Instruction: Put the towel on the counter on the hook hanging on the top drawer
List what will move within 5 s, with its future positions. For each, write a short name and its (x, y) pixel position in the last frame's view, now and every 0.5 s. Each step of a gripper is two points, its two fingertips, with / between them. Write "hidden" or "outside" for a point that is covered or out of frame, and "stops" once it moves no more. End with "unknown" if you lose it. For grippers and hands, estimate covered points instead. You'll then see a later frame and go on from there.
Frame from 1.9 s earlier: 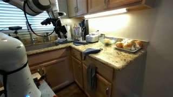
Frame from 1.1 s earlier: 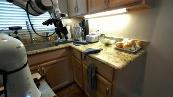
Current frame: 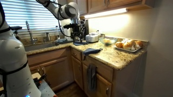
blue towel: (91, 51) (91, 51) (91, 51) (91, 51) (91, 51) (91, 51) (91, 51) (91, 51) (91, 51) (92, 50) (90, 48)
gripper: (81, 42)/(75, 42) (84, 44)/(78, 44) (87, 45)/(80, 45) (93, 46)/(87, 46) (98, 49)/(91, 49) (100, 49)/(93, 49) (101, 49)/(94, 50) (100, 50)/(95, 51) (98, 50)/(97, 50) (97, 47)/(96, 47) (93, 42)/(93, 42)

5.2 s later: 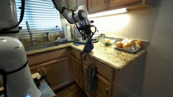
blue towel: (88, 47) (82, 47) (81, 47) (80, 47) (74, 46) (71, 51) (69, 58) (70, 61) (71, 63) (72, 66) (74, 67)
gripper: (91, 41)/(90, 41) (85, 39)/(84, 40) (83, 39)/(83, 39) (83, 39)/(82, 39) (77, 37)/(76, 38) (74, 42)/(73, 42) (73, 51)/(72, 51) (73, 53)/(72, 53) (73, 53)/(72, 54) (75, 59)/(74, 59) (76, 59)/(75, 59)

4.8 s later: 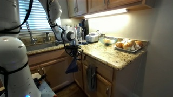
blue towel: (73, 67) (75, 66) (76, 65) (77, 67) (78, 68) (78, 69) (78, 70) (79, 71) (81, 71) (83, 71) (84, 71)
gripper: (76, 60)/(75, 60) (77, 58)/(77, 58) (79, 58)/(78, 58) (80, 60)/(79, 60) (80, 61)/(79, 61) (80, 63)/(79, 63) (80, 65)/(79, 65) (80, 65)/(79, 65) (81, 65)/(77, 65) (83, 63)/(76, 63) (83, 62)/(77, 62)

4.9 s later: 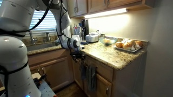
gripper: (83, 62)/(77, 62) (83, 60)/(77, 60) (83, 58)/(76, 59) (83, 59)/(76, 59) (83, 59)/(76, 59) (83, 59)/(76, 59) (83, 60)/(76, 60) (83, 60)/(76, 60) (84, 61)/(77, 62) (84, 65)/(78, 65) (87, 63)/(81, 63)

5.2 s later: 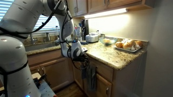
gripper: (87, 62)/(81, 62) (85, 65)/(79, 64) (86, 65)/(81, 65) (85, 67)/(83, 66) (84, 66)/(84, 66) (83, 65)/(82, 65) (83, 65)/(82, 65) (84, 65)/(83, 65) (84, 65)/(84, 64) (85, 65)/(85, 65) (86, 65)/(86, 65)

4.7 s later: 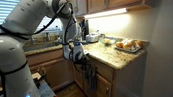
blue towel: (85, 70) (86, 70) (85, 71) (85, 71) (85, 71) (85, 71) (84, 71) (84, 71) (84, 71) (82, 70) (81, 70)
gripper: (85, 65)/(85, 65) (86, 65)/(86, 65) (85, 66)/(85, 66) (86, 64)/(86, 64) (86, 64)/(86, 64) (85, 64)/(85, 64) (84, 65)/(84, 65) (85, 64)/(85, 64) (85, 64)/(84, 64) (83, 63)/(83, 63) (82, 63)/(82, 63)

